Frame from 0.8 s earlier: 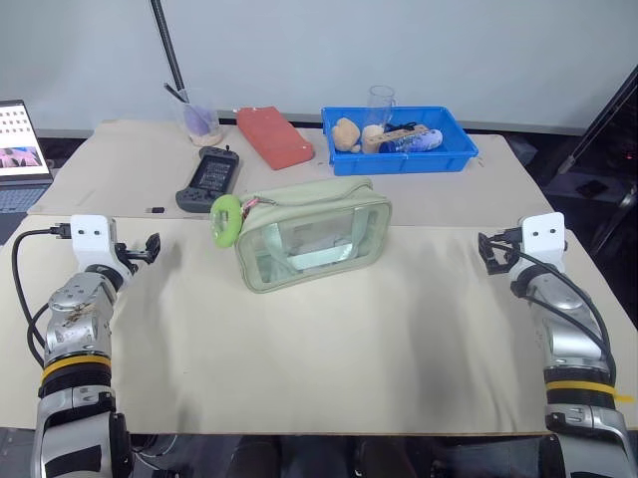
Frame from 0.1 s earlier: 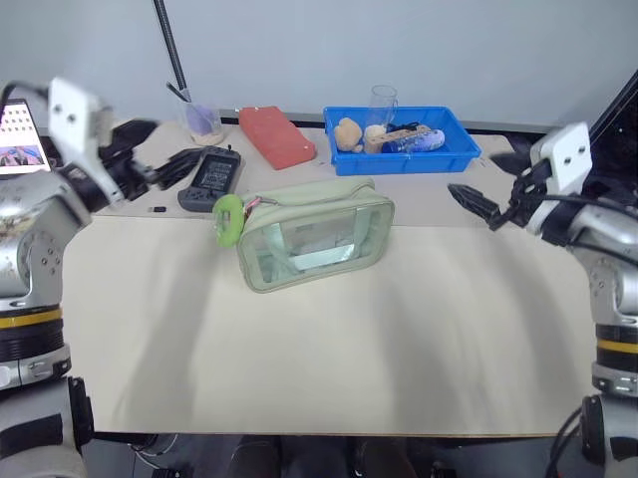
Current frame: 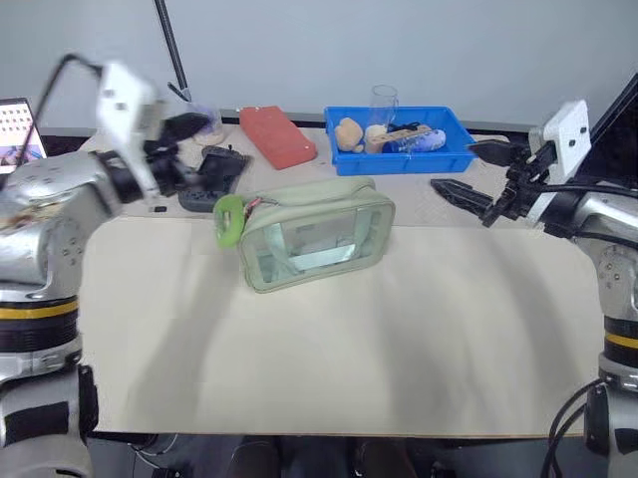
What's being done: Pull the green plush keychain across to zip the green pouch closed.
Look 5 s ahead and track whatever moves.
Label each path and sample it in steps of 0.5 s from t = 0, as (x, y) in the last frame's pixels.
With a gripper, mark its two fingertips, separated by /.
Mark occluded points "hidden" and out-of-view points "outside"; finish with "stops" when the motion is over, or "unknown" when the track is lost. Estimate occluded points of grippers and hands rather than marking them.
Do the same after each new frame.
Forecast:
green plush ring keychain: (227, 220) hidden hidden hidden hidden (245, 197) (245, 197) (245, 197) (252, 195) (283, 190) (309, 186)
left gripper: (233, 164)/(210, 118) (268, 188)/(254, 157) (302, 211)/(297, 196) (320, 225)/(317, 206) (324, 230)/(319, 186) (305, 219)/(290, 158) (282, 217)/(265, 170) (259, 215)/(240, 182) (251, 208)/(239, 188) (281, 195)/(272, 180) (305, 186)/(298, 165)
right gripper: (430, 181)/(467, 146) (410, 197)/(443, 156) (390, 212)/(420, 165) (384, 226)/(409, 187) (387, 232)/(402, 210) (387, 236)/(396, 228) stops

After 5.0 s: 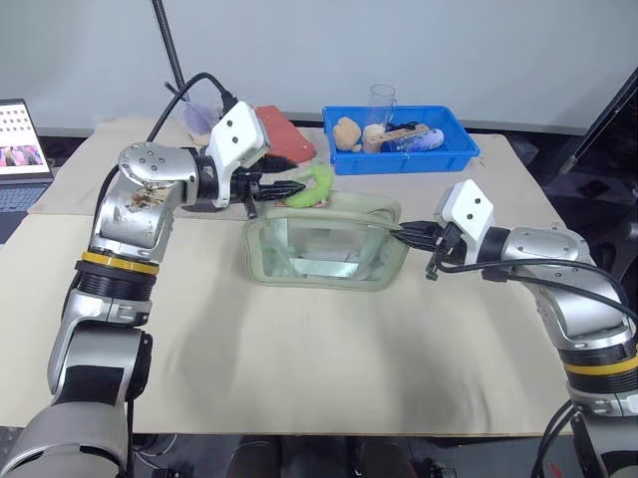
green plush ring keychain: (309, 186) (306, 187) (307, 186) (306, 183) (306, 183) (306, 184) (305, 184) (307, 187) (325, 168) (439, 179) (424, 232)
left gripper: (305, 186)/(298, 165) (268, 212)/(250, 163) (260, 218)/(252, 200) (262, 224)/(254, 205) (266, 224)/(257, 208) stops
right gripper: (390, 232)/(398, 225) (390, 231)/(398, 224) (390, 230)/(398, 223) (387, 230)/(396, 223) (386, 230)/(395, 223) (359, 211)/(374, 198) (314, 180)/(339, 155) (300, 192)/(323, 169) (326, 166)/(333, 160) (442, 179)/(449, 174) (416, 233)/(422, 227)

